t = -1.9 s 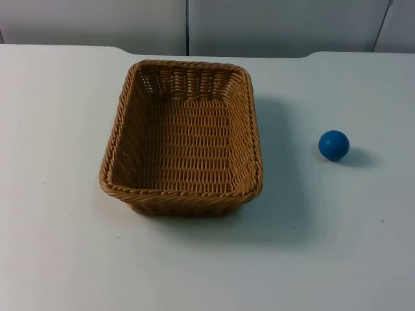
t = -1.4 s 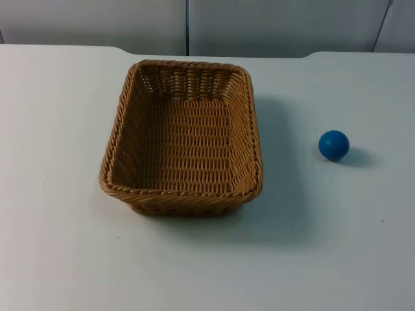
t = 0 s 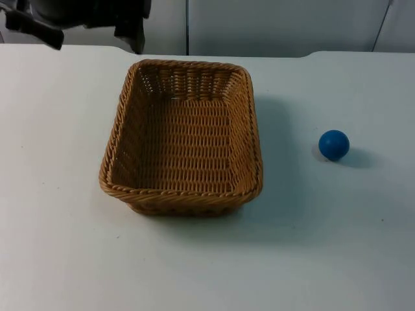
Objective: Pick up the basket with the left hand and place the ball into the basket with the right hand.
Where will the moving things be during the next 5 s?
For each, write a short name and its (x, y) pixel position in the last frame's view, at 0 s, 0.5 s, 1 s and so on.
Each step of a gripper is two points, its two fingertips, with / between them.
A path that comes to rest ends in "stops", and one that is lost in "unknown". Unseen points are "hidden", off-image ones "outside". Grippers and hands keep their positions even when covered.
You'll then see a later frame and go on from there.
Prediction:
brown wicker basket: (184, 139) (184, 139) (184, 139) (188, 139) (188, 138) (171, 120) (165, 57) (153, 57) (158, 60) (156, 55) (153, 57)
robot's left gripper: (69, 43)/(134, 47) (105, 112)/(162, 114) (113, 143)/(166, 145) (134, 129)/(144, 129) (134, 132)/(143, 132) (114, 90)/(122, 89) (100, 37)/(108, 33) (90, 35)/(98, 31) (93, 34)/(101, 30) (93, 30)/(101, 27) (90, 30)/(98, 27)
robot's right gripper: outside outside outside outside outside outside outside outside outside outside (390, 14)/outside

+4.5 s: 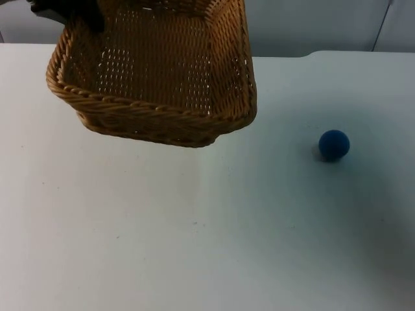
brown wicker basket: (156, 55) (153, 57) (153, 57) (153, 58) (152, 58) (151, 58) (151, 58) (151, 58) (152, 54) (155, 50) (158, 46)
blue ball: (334, 145) (334, 145) (334, 145) (334, 145) (334, 145) (334, 145) (335, 139) (340, 117) (360, 49) hidden hidden
robot's right gripper: outside (390, 14)/outside (336, 106)/(393, 103) (317, 122)/(371, 122) (304, 141)/(358, 140) (307, 149)/(350, 147) (315, 148)/(341, 148) (321, 124)/(348, 124) (349, 36)/(380, 39) outside outside

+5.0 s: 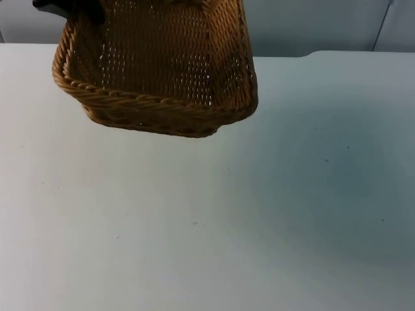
brown wicker basket: (158, 46) (164, 42) (168, 40) (167, 41) (166, 42) (167, 42) (166, 43) (165, 44) stops
blue ball: hidden hidden (186, 26) (190, 39) (204, 40) (215, 40) (215, 40) (215, 42) stops
robot's left gripper: (93, 22)/(102, 19) (103, 18)/(111, 14) stops
robot's right gripper: outside outside (176, 24)/(204, 13) (173, 30)/(201, 19) (157, 31)/(212, 6) (162, 27)/(218, 1) (175, 15)/outside (188, 2)/outside outside outside outside

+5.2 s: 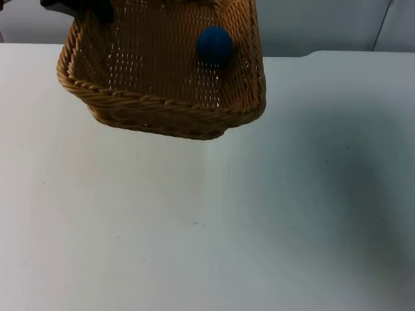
brown wicker basket: (165, 47) (164, 49) (163, 52) (163, 52) (163, 54) (163, 55) (162, 54) (161, 60) (158, 64) (157, 128) (171, 149)
blue ball: (215, 45) (214, 47) (213, 50) (213, 49) (214, 52) (214, 53) (213, 52) (213, 58) (210, 63) (202, 131) (211, 151)
robot's left gripper: (103, 20)/(111, 17) (103, 20)/(111, 16) (102, 21)/(110, 18) (102, 21)/(110, 18) (102, 23)/(110, 20) (102, 23)/(110, 20) (102, 22)/(110, 19) (102, 24)/(110, 21) (101, 25)/(109, 22) (92, 100)/(100, 99) (120, 137)/(127, 134)

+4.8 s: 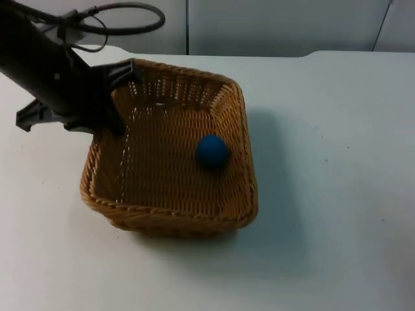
robot's left gripper: (114, 128)/(121, 125) (120, 129)/(127, 126) (106, 135)/(133, 126) (86, 134)/(140, 119) (0, 1)/(70, 3) outside outside stops

